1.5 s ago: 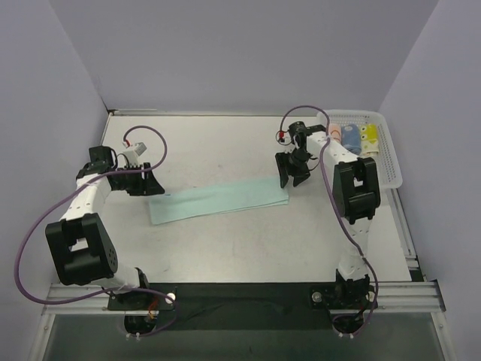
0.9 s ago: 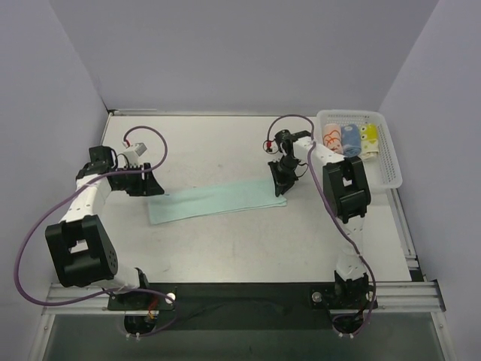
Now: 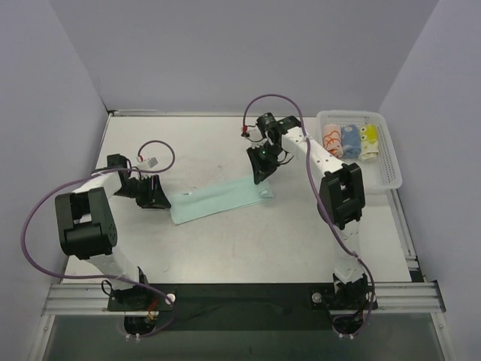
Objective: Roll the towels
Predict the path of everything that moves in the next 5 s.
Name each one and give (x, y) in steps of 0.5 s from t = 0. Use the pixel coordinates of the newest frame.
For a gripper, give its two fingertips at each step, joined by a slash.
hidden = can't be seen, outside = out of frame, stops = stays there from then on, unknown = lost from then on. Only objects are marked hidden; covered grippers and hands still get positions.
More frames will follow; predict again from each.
robot's left gripper: (165, 206)/(171, 205) (166, 207)/(171, 205) (166, 207)/(171, 205) (166, 203)/(173, 202) (177, 212)/(182, 212) (179, 180)/(185, 180) (185, 183)/(191, 183) (190, 183)/(195, 183) (199, 174)/(206, 175) (208, 204)/(214, 217) (222, 225)/(223, 239)
robot's right gripper: (257, 182)/(259, 182) (240, 191)/(242, 190) (230, 195)/(232, 194) (227, 192)/(237, 189) (245, 178)/(250, 177) (246, 216)/(251, 215) (253, 202)/(258, 202) (249, 219)/(250, 219) (242, 225)/(244, 225) (227, 190)/(232, 189) (222, 203)/(226, 203)

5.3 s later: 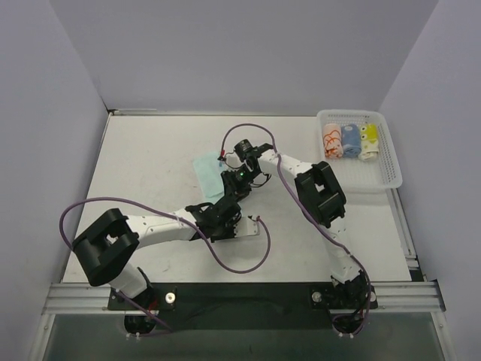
mint green towel: (218, 193) (221, 202) (223, 207) (221, 206) (222, 204) (222, 202) (219, 199) (219, 200) stops
robot's left gripper: (223, 230)/(223, 233) (223, 244)/(223, 244) (220, 225)/(220, 225) (215, 214)/(215, 214) (214, 210)/(215, 211) (215, 200)/(220, 214) (223, 218)/(225, 232) (223, 225)/(223, 227) (224, 225)/(224, 225) (229, 224)/(229, 225) (224, 228)/(224, 229)
robot's right gripper: (225, 207)/(228, 207) (229, 211)/(234, 210) (242, 189)/(252, 187) (242, 201)/(252, 200) (234, 217)/(241, 217) (233, 218)/(238, 220) (232, 218)/(237, 220) (242, 203)/(251, 207) (278, 190)/(290, 182) (256, 236)/(258, 216) (232, 235)/(231, 219)

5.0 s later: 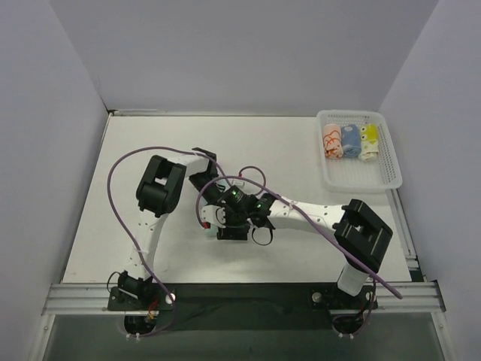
mint green towel: (221, 203) (216, 206) (216, 213) (216, 216) (216, 216) (216, 215) (219, 212) stops
robot's left gripper: (224, 228)/(224, 229) (220, 228)/(220, 228) (191, 199)/(192, 200) (155, 179)/(160, 182) (180, 215)/(183, 232) (211, 227)/(209, 243) (214, 231)/(214, 231) (215, 228)/(215, 229) (216, 224)/(216, 224) (217, 224)/(217, 224) (220, 220)/(221, 220)
robot's right gripper: (232, 235)/(231, 219) (223, 229)/(223, 226) (223, 241)/(223, 238) (220, 239)/(221, 237) (218, 234)/(219, 234) (219, 233)/(220, 233) (221, 230)/(222, 230) (251, 179)/(261, 174) (270, 198)/(277, 191) (239, 222)/(241, 209) (225, 227)/(224, 214)

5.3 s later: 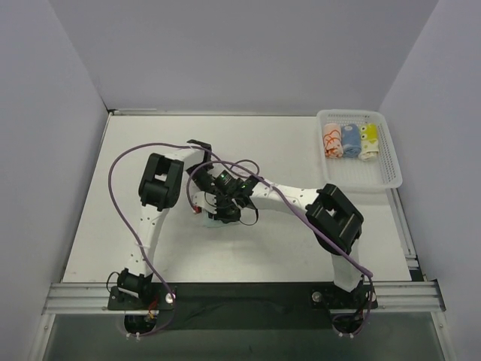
mint green towel: (220, 209) (222, 213) (224, 217) (224, 221) (224, 222) (224, 226) (225, 224) (226, 221) (226, 220) (223, 220) (219, 225)
robot's left gripper: (219, 220)/(220, 220) (184, 190)/(188, 190) (163, 167)/(174, 180) (217, 221)/(215, 239) (224, 230)/(224, 232) (222, 237)/(221, 239) (224, 230)/(224, 231) (227, 222)/(228, 222) (226, 220)/(226, 220) (218, 218)/(220, 218) (170, 167)/(175, 169)
robot's right gripper: (225, 221)/(225, 218) (225, 226)/(225, 223) (225, 227)/(226, 226) (226, 230)/(227, 230) (228, 228)/(229, 228) (240, 195)/(245, 192) (276, 198)/(282, 191) (250, 234)/(251, 216) (231, 230)/(230, 215) (225, 228)/(224, 222) (221, 231)/(221, 227)

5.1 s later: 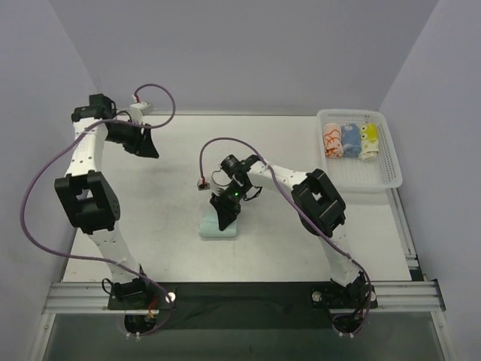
mint green towel: (218, 226) (219, 228) (222, 228) (222, 227) (221, 225) (220, 223) (218, 226) (218, 226) (218, 225) (220, 224) (242, 213)
robot's left gripper: (154, 154)/(160, 157) (161, 148)/(174, 169) (214, 214)/(210, 234) (222, 222)/(220, 230) (219, 224)/(218, 227) (219, 221)/(219, 222) (217, 223)/(218, 225) (218, 222)/(218, 223) (218, 221)/(218, 222) (215, 214)/(216, 217) (187, 171)/(193, 182)
robot's right gripper: (220, 230)/(221, 227) (221, 227)/(222, 226) (223, 224)/(225, 224) (224, 222)/(227, 222) (255, 190)/(261, 186) (264, 210)/(266, 204) (226, 234)/(226, 215) (223, 235)/(223, 215) (222, 233)/(223, 216) (223, 231)/(223, 222) (241, 221)/(246, 213)

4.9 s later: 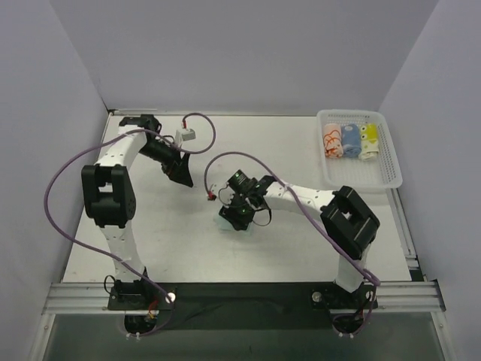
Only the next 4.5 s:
mint green towel: (234, 222) (298, 153) (365, 158) (372, 170) (367, 172) (346, 168) (336, 167) stops
robot's left gripper: (188, 177)/(194, 186) (187, 165)/(196, 175) (184, 169)/(195, 178) (182, 172)/(193, 181) (180, 172)/(192, 181) (180, 172)/(192, 181) (177, 173)/(189, 181) stops
robot's right gripper: (237, 228)/(240, 220) (295, 161)/(302, 158) (363, 166)/(372, 165) (367, 177)/(376, 176) (365, 179)/(374, 178) (335, 169)/(344, 168) (331, 170)/(340, 168) (328, 168)/(337, 169) (324, 173)/(336, 174) (323, 174)/(343, 177)

